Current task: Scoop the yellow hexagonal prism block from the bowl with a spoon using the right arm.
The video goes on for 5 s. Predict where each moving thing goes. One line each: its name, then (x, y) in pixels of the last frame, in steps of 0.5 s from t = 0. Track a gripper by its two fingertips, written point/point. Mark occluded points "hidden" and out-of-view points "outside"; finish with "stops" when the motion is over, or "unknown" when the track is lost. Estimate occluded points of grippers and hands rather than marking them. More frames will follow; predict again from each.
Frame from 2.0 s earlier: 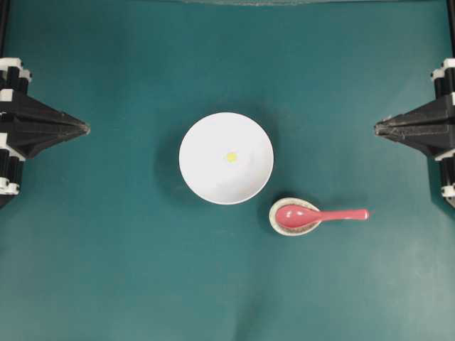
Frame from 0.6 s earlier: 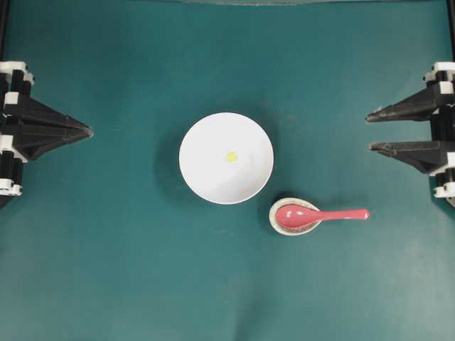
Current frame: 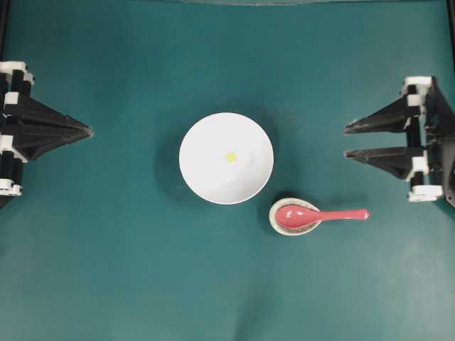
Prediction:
robot's right gripper: (351, 164)/(349, 120) (338, 179)/(336, 140) (334, 210)/(328, 173) (333, 228)/(328, 191) (331, 229)/(327, 198) (325, 226)/(323, 195) (325, 232)/(322, 194) (330, 231)/(327, 194) stops

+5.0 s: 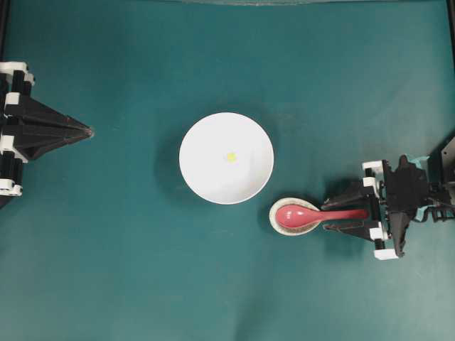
red spoon: (320, 216) (319, 217) (316, 208) (312, 197) (301, 183) (286, 167) (271, 151) (268, 152) (266, 154) (262, 156) (257, 158)
yellow hexagonal block: (231, 157) (231, 157) (231, 157) (231, 157) (231, 157) (231, 157) (231, 157) (231, 157) (231, 157) (227, 157) (222, 157)
robot's right gripper: (331, 234)/(327, 197) (331, 227)/(328, 203) (333, 229)/(330, 204) (328, 214)/(325, 187) (312, 180)/(311, 152) (295, 152)/(299, 127) (273, 160)/(276, 136) (270, 163)/(273, 139) (270, 164)/(274, 140) (269, 166)/(273, 143) (261, 165)/(265, 142)

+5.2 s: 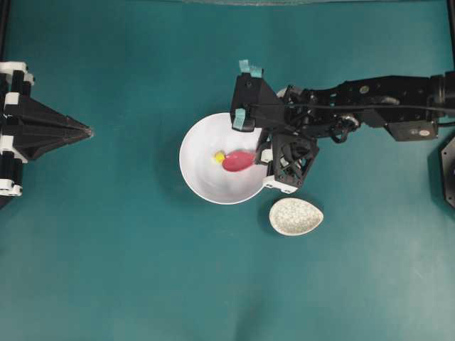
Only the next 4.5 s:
red spoon: (255, 158) (246, 158) (240, 152) (232, 148) (233, 148) (231, 150) (229, 151) (236, 145) (246, 133) (253, 126)
yellow hexagonal block: (220, 157) (212, 154) (206, 150) (199, 146) (199, 146) (199, 148) (201, 150) (206, 144) (215, 134) (220, 129)
robot's right gripper: (254, 167)/(258, 144) (246, 166)/(250, 143) (238, 160)/(242, 137) (232, 157)/(236, 133) (231, 156)/(235, 133) (234, 157)/(238, 134) (232, 161)/(236, 138) (235, 161)/(239, 137) (252, 148)/(255, 121) (261, 138)/(262, 109)

